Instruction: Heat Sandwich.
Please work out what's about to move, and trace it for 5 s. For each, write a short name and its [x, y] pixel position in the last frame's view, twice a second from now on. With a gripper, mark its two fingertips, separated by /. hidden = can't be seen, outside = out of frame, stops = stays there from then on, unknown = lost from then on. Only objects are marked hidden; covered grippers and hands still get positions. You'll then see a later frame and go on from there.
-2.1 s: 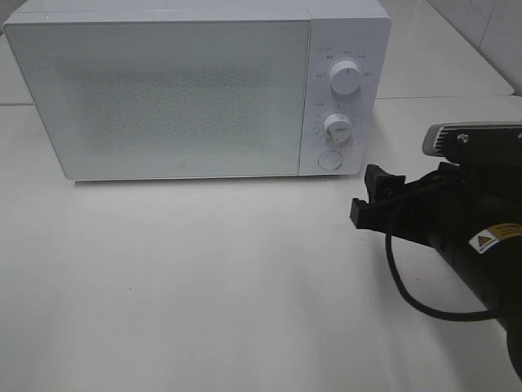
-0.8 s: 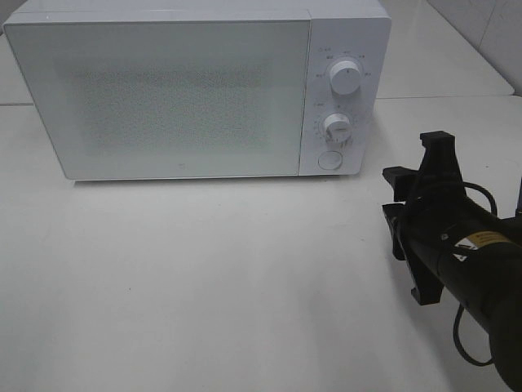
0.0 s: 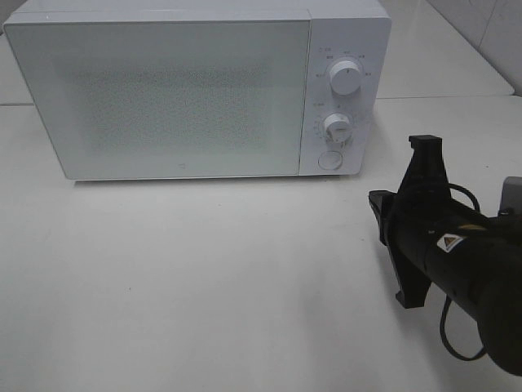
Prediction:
white microwave door: [170, 98] [170, 98] [170, 98] [170, 98] [170, 98] [170, 98] [162, 110] [122, 160] [93, 187] [85, 191] [85, 191]
right gripper: [371, 199]/[370, 193] [352, 179]/[351, 173] [335, 168]/[334, 162] [328, 162]/[328, 157] [328, 161]/[328, 155] [327, 161]/[327, 155] [326, 161]/[326, 155] [326, 161]/[326, 156] [327, 161]/[327, 155] [330, 169]/[330, 163] [330, 184]/[329, 179]

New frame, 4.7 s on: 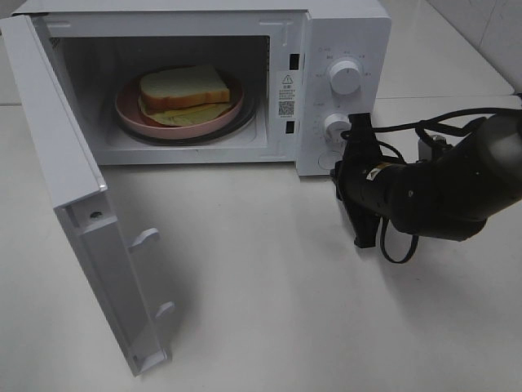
right gripper: [333, 174]/[333, 168] [329, 192]/[326, 188] [332, 218]/[328, 215] [338, 234]/[332, 232] [347, 244]/[340, 241] [366, 241]/[359, 237] [368, 244]/[361, 240] [366, 248]/[360, 245] [326, 216]/[320, 213] [270, 183]/[264, 180] [237, 170]/[231, 163]

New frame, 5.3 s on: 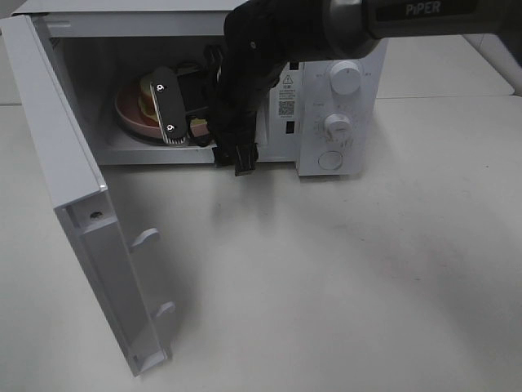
pink plate with sandwich: [179, 103] [179, 103] [179, 103] [179, 103] [185, 104] [189, 104] [190, 114] [191, 113] [192, 115] [204, 121] [223, 130]
right gripper: [222, 165]/[217, 147] [206, 161]/[206, 122] [206, 163]/[206, 121] [201, 167]/[202, 122] [200, 137]/[200, 127] [204, 137]/[204, 127] [208, 145]/[208, 135] [213, 144]/[213, 134] [224, 147]/[224, 135] [245, 158]/[244, 144] [271, 172]/[273, 156]

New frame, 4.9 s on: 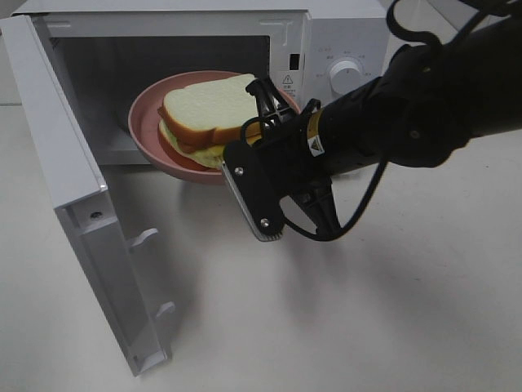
pink plate with sandwich: [215, 127] [255, 145] [297, 161] [351, 182] [397, 181] [443, 174] [492, 178] [520, 180] hidden hidden [520, 274]
right gripper: [263, 167]/[263, 153] [304, 191]/[313, 172] [345, 213]/[365, 190] [393, 237]/[421, 213] [440, 238]/[461, 213] outside outside outside outside [520, 269]/[520, 249] [513, 279]/[520, 259]

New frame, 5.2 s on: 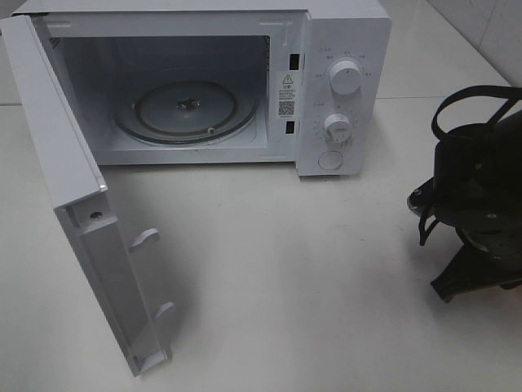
right gripper: [507, 286]/[520, 266] [498, 286]/[520, 265] [489, 286]/[519, 264] [474, 276]/[508, 253] [458, 263]/[491, 254] [470, 261]/[504, 263] outside outside outside outside outside

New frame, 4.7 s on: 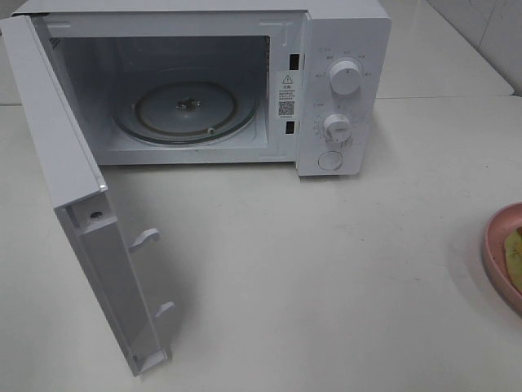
white microwave door: [85, 191] [85, 191] [85, 191] [85, 191] [85, 191] [85, 191] [85, 191] [85, 191] [97, 183] [127, 163] [161, 131]
left gripper: outside outside outside outside outside outside outside outside outside [95, 155]/[101, 161] [157, 122]/[164, 126]

